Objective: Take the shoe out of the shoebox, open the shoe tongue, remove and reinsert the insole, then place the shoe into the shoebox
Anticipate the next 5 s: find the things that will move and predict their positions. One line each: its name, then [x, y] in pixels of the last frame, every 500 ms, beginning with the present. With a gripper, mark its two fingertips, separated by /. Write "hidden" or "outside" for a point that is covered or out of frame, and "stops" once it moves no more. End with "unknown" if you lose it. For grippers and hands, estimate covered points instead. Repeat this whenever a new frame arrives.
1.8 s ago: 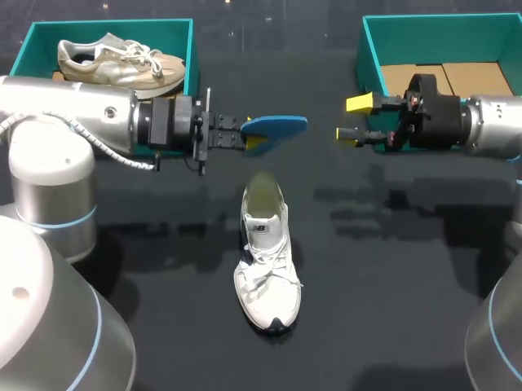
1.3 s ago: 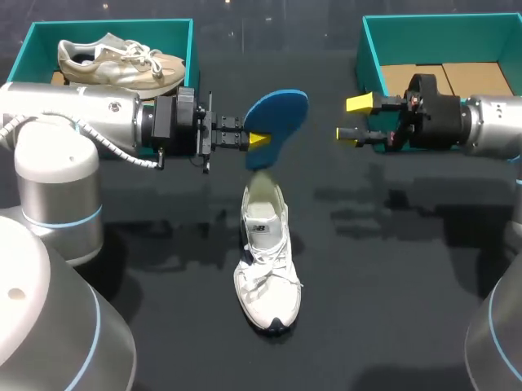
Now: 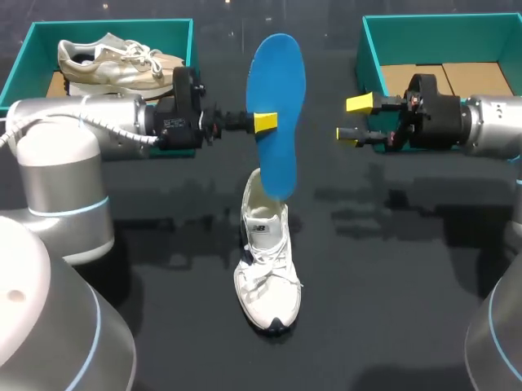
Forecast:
black and blue insole: [277, 112] [272, 113] [273, 120] [273, 127] [276, 129] stops
robot's left gripper: [277, 118]/[277, 119] [272, 110]/[272, 110] [273, 112]/[273, 111] [273, 117]/[273, 115] [275, 118]/[275, 116] stops
robot's right gripper: [345, 106]/[336, 131] [345, 106]/[336, 131] [345, 106]/[336, 131] [341, 101]/[340, 126] [334, 88]/[347, 115] [314, 83]/[343, 102] [282, 80]/[326, 93] [245, 89]/[299, 93] [231, 98]/[289, 96] [231, 96]/[289, 97] [260, 89]/[315, 101]

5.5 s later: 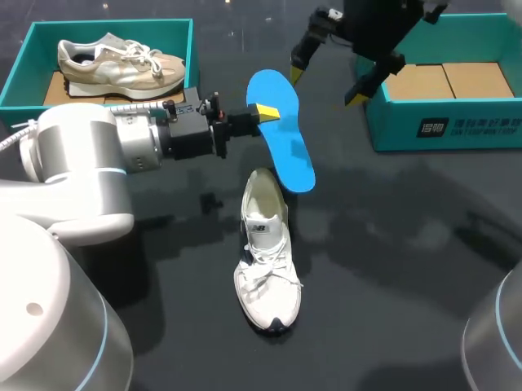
black and blue insole: [281, 129] [281, 129] [281, 129] [281, 129] [281, 124] [272, 109] [263, 93] [255, 83] [253, 89] [256, 105] [266, 120]
robot's left gripper: [278, 117]/[278, 114] [278, 116]/[278, 114] [278, 116]/[278, 114] [278, 116]/[278, 114] [280, 111]/[280, 109] [264, 96]/[263, 95] [260, 94]/[260, 95] [254, 94]/[254, 96] [257, 99]/[256, 102] [255, 107]/[255, 111] [269, 118]/[269, 121]
robot's right gripper: [293, 82]/[341, 101] [318, 85]/[355, 111] [335, 91]/[357, 124] [343, 99]/[353, 135] [345, 106]/[349, 143] [345, 110]/[345, 147] stops

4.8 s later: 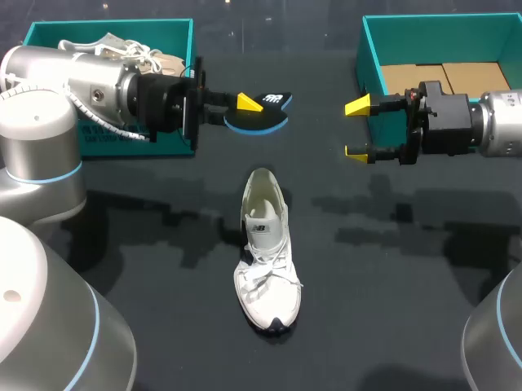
black and blue insole: [260, 114] [274, 129] [278, 127] [288, 127] [293, 128] [294, 129] [294, 129] [303, 131] [304, 125] [302, 118] [294, 119]
robot's left gripper: [262, 114]/[262, 118] [275, 124]/[275, 127] [279, 126]/[278, 128] [289, 123]/[289, 125] [292, 122]/[291, 124] [293, 124]/[292, 126] [293, 121]/[292, 130] [264, 106]/[253, 147] [258, 104]/[245, 151] [243, 100]/[228, 149] [239, 118]/[226, 163]
robot's right gripper: [345, 112]/[345, 148] [334, 113]/[336, 149] [323, 113]/[326, 149] [301, 119]/[305, 155] [292, 128]/[294, 146] [289, 133]/[290, 142] [290, 137]/[290, 139] [298, 139]/[298, 141] [299, 134]/[300, 136] [296, 123]/[296, 125] [288, 127]/[289, 128]

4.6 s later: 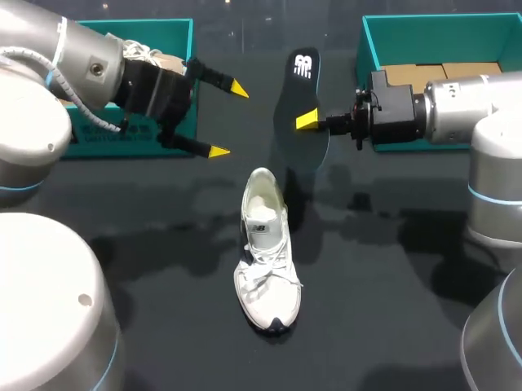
black and blue insole: [302, 116] [293, 120] [283, 124] [275, 128] [269, 131] [266, 135] [264, 136] [264, 138] [267, 141] [266, 141] [266, 147]
robot's left gripper: [244, 101]/[228, 149] [234, 127]/[223, 171] [220, 147]/[217, 188] [228, 169]/[225, 208] [226, 178]/[224, 217] [227, 184]/[225, 223] [231, 186]/[230, 225] stops
robot's right gripper: [296, 124]/[296, 126] [286, 128]/[286, 129] [281, 132]/[281, 133] [267, 146]/[267, 147] [264, 149]/[265, 150] [262, 153]/[262, 153] [258, 155]/[258, 156] [259, 157]/[259, 157] [260, 161]/[260, 161] [260, 164]/[260, 164] [259, 167]/[259, 167]

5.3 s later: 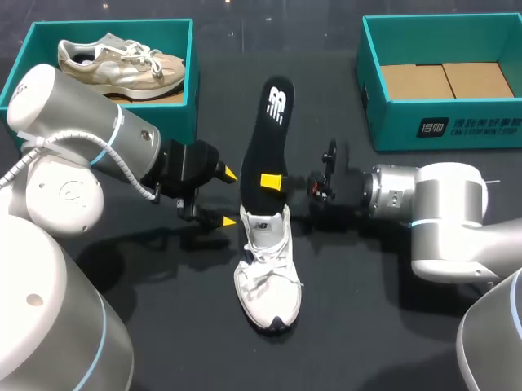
black and blue insole: [266, 158] [266, 173] [266, 185] [263, 188] [262, 185] [264, 186] [266, 194] [266, 203] [262, 204] [263, 206] [265, 215]
robot's right gripper: [260, 180]/[260, 179] [261, 198]/[261, 197] [260, 215]/[260, 215] [255, 214]/[256, 211] [253, 204]/[254, 201] [255, 197]/[257, 194] [256, 197]/[256, 197] [257, 211]/[257, 211] [250, 201]/[251, 198] [252, 192]/[252, 191] [257, 208]/[258, 208]

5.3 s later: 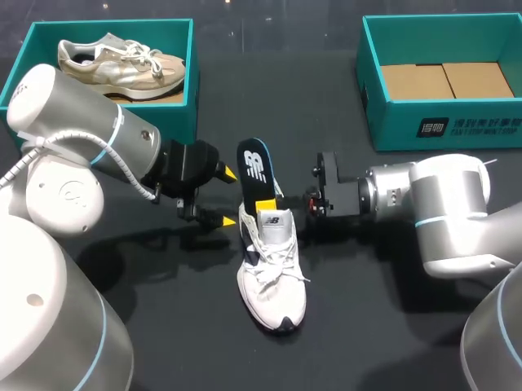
black and blue insole: [266, 220] [263, 222] [267, 231] [269, 235] [268, 235] [269, 241] [270, 247] stops
robot's right gripper: [255, 207]/[255, 206] [247, 192]/[248, 189] [258, 192]/[258, 191] [257, 207]/[257, 206] [251, 193]/[252, 190] [256, 203]/[256, 203] [253, 207]/[254, 205] [248, 192]/[250, 191] [255, 207]/[256, 207] [254, 206]/[258, 205] [253, 193]/[255, 193]

